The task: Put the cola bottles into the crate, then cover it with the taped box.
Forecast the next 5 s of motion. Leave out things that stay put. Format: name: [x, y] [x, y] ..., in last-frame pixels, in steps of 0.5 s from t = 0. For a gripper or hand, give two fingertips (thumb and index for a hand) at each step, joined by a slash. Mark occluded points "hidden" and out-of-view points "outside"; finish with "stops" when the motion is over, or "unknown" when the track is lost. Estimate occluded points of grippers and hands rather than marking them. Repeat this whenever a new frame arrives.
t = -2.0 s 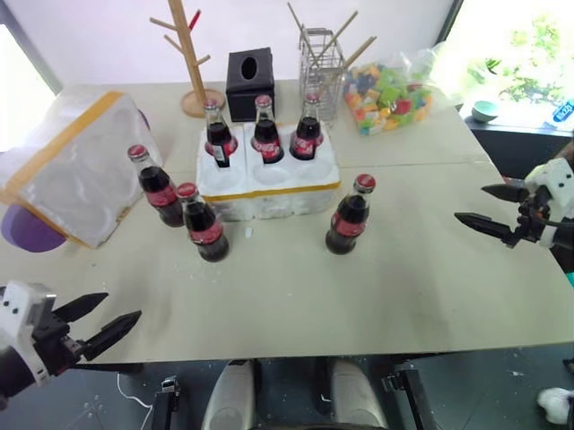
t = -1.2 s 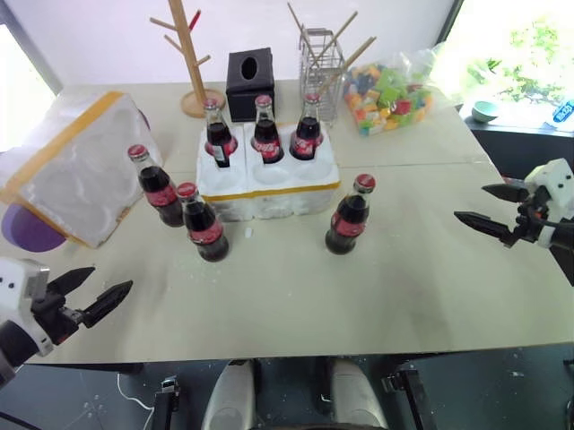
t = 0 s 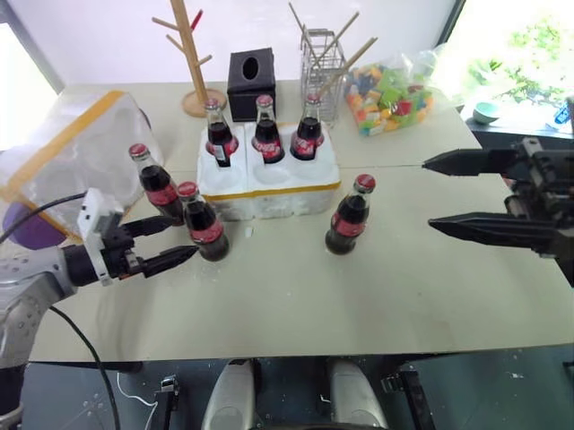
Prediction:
glass cola bottle: [205, 226] [202, 226] [218, 219] [263, 144] [280, 137] [274, 157] [283, 155] [276, 156] stops
left gripper: [177, 219]/[199, 247] [196, 218]/[223, 245] [213, 215]/[244, 237] [260, 145]/[287, 162] [274, 140]/[301, 156] [274, 153]/[300, 173] [272, 145]/[286, 157] [217, 152]/[232, 165] [129, 187]/[148, 195] [144, 186]/[164, 195] [141, 186]/[172, 202]
right gripper: [422, 165]/[428, 222] [396, 176]/[397, 226] [391, 182]/[389, 229] [393, 184]/[385, 230] [395, 186]/[383, 229] [391, 178]/[378, 219] [388, 179]/[375, 218] [390, 180]/[378, 219] [387, 184]/[378, 223] [384, 180]/[374, 220] [384, 176]/[372, 216]

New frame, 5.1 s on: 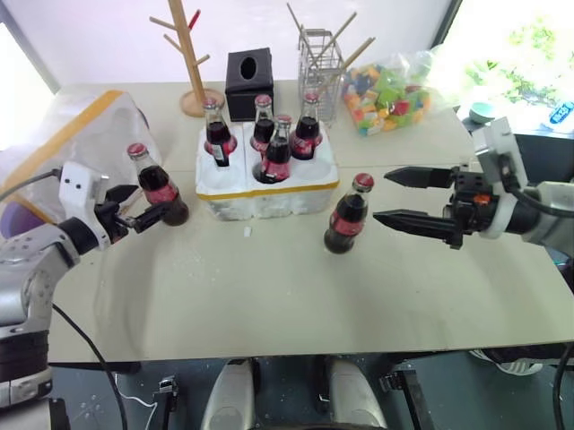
glass cola bottle: [276, 156] [274, 156] [273, 155] [277, 154] [280, 154] [275, 158] [270, 157] [270, 158] [266, 158] [261, 159] [261, 159]
glass cola bottle: [160, 187] [155, 192] [162, 185] [190, 159] [213, 142] [218, 158] [217, 162] [216, 162] [213, 162] [208, 163] [208, 163]
glass cola bottle: [348, 217] [345, 217] [345, 217] [349, 217] [352, 217] [351, 215] [348, 215] [351, 213] [348, 170] [324, 110] [306, 135]
white foam box with yellow tape: [75, 168] [71, 169] [69, 169] [75, 166] [79, 163] [78, 164] [74, 167] [73, 167] [69, 168] [64, 170] [64, 170]
left gripper: [139, 186]/[173, 204] [146, 186]/[176, 199] [164, 180]/[191, 192] [192, 157]/[218, 174] [212, 135]/[235, 155] [194, 114]/[213, 140] [211, 163]/[222, 205] [237, 195]/[249, 235] [241, 192]/[253, 231] [236, 187]/[250, 225] [225, 183]/[242, 219]
right gripper: [384, 176]/[372, 215] [378, 181]/[371, 227] [377, 189]/[372, 237] [381, 192]/[372, 238] [386, 195]/[374, 238] [395, 200]/[378, 235] [381, 209]/[361, 234] [359, 209]/[337, 228] [345, 172]/[318, 186] [317, 121]/[294, 134] [304, 143]/[284, 160]

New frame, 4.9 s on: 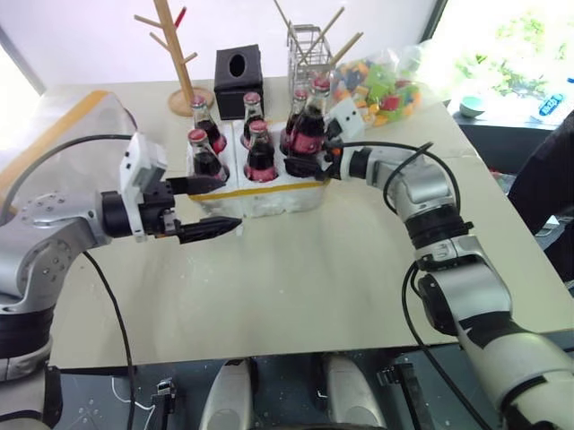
glass cola bottle: [308, 131] [300, 150] [313, 158] [310, 160] [303, 157] [306, 157] [309, 157] [314, 157] [311, 158] [311, 158] hidden
white foam box with yellow tape: [64, 170] [64, 170] [64, 170] [67, 168] [62, 172] [67, 154] [74, 130] [94, 64] [220, 40] [256, 107] [262, 135]
left gripper: [226, 184]/[242, 220] [222, 178]/[239, 215] [220, 182]/[237, 219] [180, 184]/[200, 219] [13, 224]/[47, 248] outside outside [59, 137]/[66, 150] [133, 58]/[136, 74] [178, 100]/[181, 113] [182, 137]/[183, 167]
right gripper: [302, 143]/[283, 160] [310, 142]/[288, 160] [316, 148]/[300, 165] [322, 152]/[299, 175] [395, 166]/[387, 206] [396, 176]/[393, 225] [396, 182]/[391, 233] [397, 184]/[391, 235] [394, 182]/[382, 230] [395, 179]/[379, 225] [393, 179]/[378, 223]

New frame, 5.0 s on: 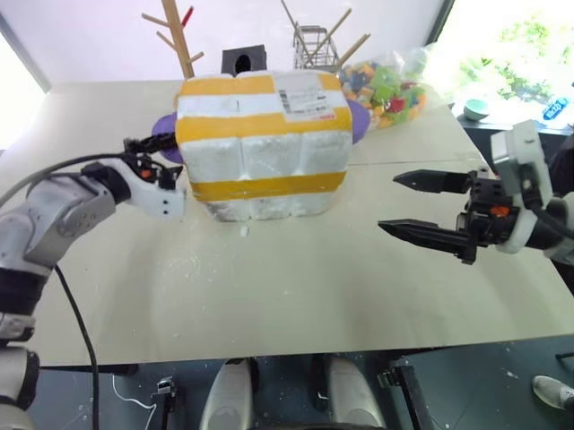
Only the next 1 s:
white foam box with yellow tape: [262, 135] [259, 133] [248, 135]
left gripper: [182, 137]/[183, 167] [143, 164]/[157, 198] [82, 216]/[93, 243]
right gripper: [393, 179]/[378, 223] [394, 183]/[380, 223] [414, 174]/[400, 210]
human hand: outside [558, 112]/[550, 116] [510, 100]/[503, 101]

